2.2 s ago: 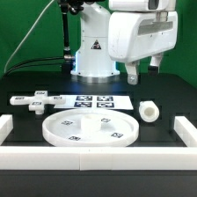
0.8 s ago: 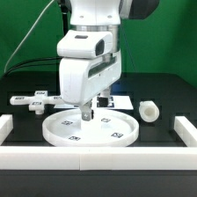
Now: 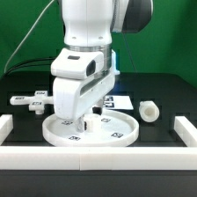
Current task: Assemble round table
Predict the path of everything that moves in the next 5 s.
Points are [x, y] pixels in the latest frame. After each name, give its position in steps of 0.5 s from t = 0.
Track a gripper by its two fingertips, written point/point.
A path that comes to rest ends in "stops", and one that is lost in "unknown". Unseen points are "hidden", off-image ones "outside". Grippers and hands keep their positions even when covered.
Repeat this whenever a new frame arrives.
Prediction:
white round tabletop: [91, 129] [91, 129] [99, 129] [117, 129] [130, 130] stops
white cylindrical table leg: [149, 111] [149, 111] [149, 111] [151, 109] [153, 106] [152, 102] stops
gripper: [82, 129]/[95, 116] [86, 128]/[94, 120] [87, 128]/[95, 120] [114, 129]/[119, 121] [127, 129]/[132, 121] [125, 132]/[132, 119] [118, 103]/[134, 95] [124, 97]/[142, 90] [130, 91]/[149, 87] [136, 92]/[153, 87] [145, 89]/[162, 85]

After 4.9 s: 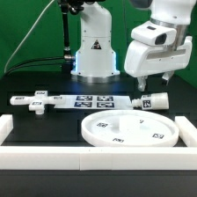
white cylindrical table leg: [152, 101] [152, 101] [152, 101] [152, 101] [152, 101] [154, 101] [155, 99] [148, 85] [140, 75] [136, 72] [132, 70]
gripper: [145, 89]/[162, 85] [147, 88]/[163, 84] [154, 93]/[169, 88] [150, 101]/[165, 95] [151, 107]/[164, 99] [154, 106]/[163, 100] [151, 105]/[160, 100] [140, 85]/[149, 80] [135, 81]/[145, 75] [128, 75]/[139, 71] [122, 70]/[135, 67]

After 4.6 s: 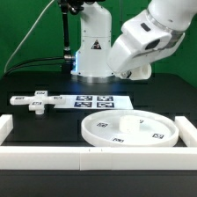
white cylindrical table leg: [135, 71] [132, 70] [129, 67] [125, 70] [124, 74] [133, 77] [144, 80] [142, 82] [133, 85] [139, 85] [145, 87]
gripper: [127, 76]/[139, 72] [122, 72]/[136, 68] [118, 72]/[133, 69] [114, 75]/[129, 72] [109, 78]/[125, 76] [121, 79]/[138, 76] [130, 83]/[148, 79] [133, 87]/[150, 83] [120, 87]/[138, 87] [138, 88]/[155, 86] [131, 91]/[148, 89]

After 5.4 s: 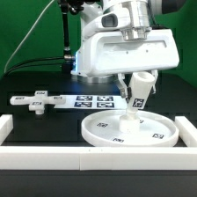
white round tabletop: [130, 130] [130, 130] [130, 130] [130, 130] [130, 130] [130, 130] [130, 129] [129, 129] [125, 129] stops
white cylindrical table leg: [140, 93] [140, 94] [131, 84] [129, 90] [133, 91] [139, 94] [137, 98] [134, 101] [127, 102] [123, 102] [122, 102]
gripper: [130, 97]/[147, 94] [129, 97]/[147, 95] [120, 86]/[138, 86] [120, 92]/[137, 91] [122, 93]/[140, 92] [129, 96]/[146, 94] [128, 101]/[145, 99] [123, 104]/[140, 101] [116, 104]/[142, 100] [105, 89]/[135, 87] [105, 82]/[135, 81]

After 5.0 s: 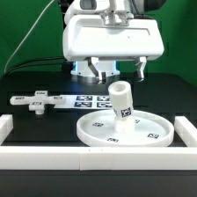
gripper: [105, 82]/[135, 81] [97, 86]/[127, 85] [99, 82]/[129, 80] [105, 77]/[134, 70] [108, 72]/[137, 64] [106, 78]/[137, 72] [109, 87]/[141, 80] [112, 94]/[143, 86] [108, 95]/[138, 87] [107, 98]/[137, 90] [114, 95]/[133, 90]

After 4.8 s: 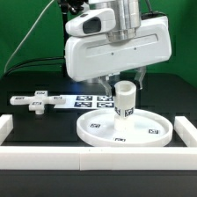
white round tabletop: [124, 128] [127, 128] [130, 128] [132, 133] [133, 135] stops
white cylindrical table leg: [125, 101] [125, 102] [126, 100] [131, 102] [132, 104] [131, 105] [132, 106] stops
gripper: [114, 95]/[133, 90] [114, 95]/[134, 90] [114, 92]/[135, 89] [125, 89]/[143, 87] [127, 90]/[143, 89] [122, 92]/[139, 91] [118, 92]/[146, 90] [119, 93]/[151, 88] [117, 96]/[149, 89] [118, 99]/[144, 92] [123, 100]/[145, 94]

